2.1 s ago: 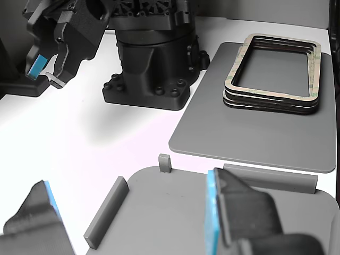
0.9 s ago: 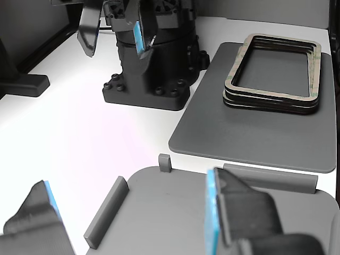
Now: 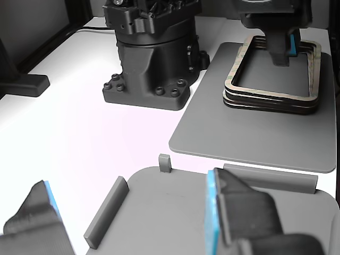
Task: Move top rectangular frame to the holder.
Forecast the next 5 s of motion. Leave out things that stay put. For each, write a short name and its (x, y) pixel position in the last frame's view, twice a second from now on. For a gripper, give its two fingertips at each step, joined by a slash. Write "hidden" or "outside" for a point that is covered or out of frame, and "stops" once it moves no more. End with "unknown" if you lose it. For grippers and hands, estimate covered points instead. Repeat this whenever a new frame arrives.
rectangular frame with adhesive backing: (278, 66) (278, 66) (278, 66) (278, 66) (278, 66) (280, 64) (282, 61) (285, 58) (275, 77) (258, 112) (241, 147)
left gripper: (282, 66)/(293, 55) (291, 82)/(298, 70) (295, 94)/(299, 81) (291, 97)/(295, 85) (287, 101)/(291, 90) (286, 100)/(290, 90) (287, 95)/(290, 87) (289, 90)/(290, 84) (254, 104)/(254, 99) (195, 131)/(192, 127) (137, 157)/(130, 155)

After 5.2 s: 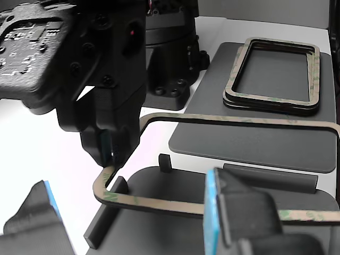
rectangular frame with adhesive backing: (234, 160) (230, 199) (227, 222) (224, 222) (222, 222) (220, 222) (220, 223) (219, 224) (219, 226) stops
left gripper: (113, 168)/(106, 166) (108, 206)/(98, 203) (104, 229)/(94, 226) (104, 228)/(94, 225) (103, 228)/(93, 225) (103, 228)/(93, 225) (104, 229)/(94, 226) (105, 230)/(88, 224) (108, 230)/(74, 217) (99, 217)/(56, 199) (45, 149)/(25, 135)

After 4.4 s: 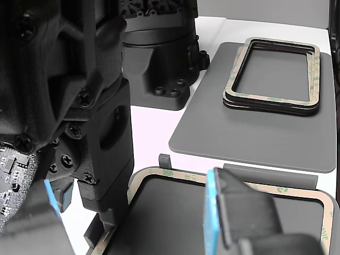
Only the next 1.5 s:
left gripper: (110, 231)/(63, 211) (56, 162)/(31, 148) (2, 94)/(0, 84) (22, 87)/(44, 91)

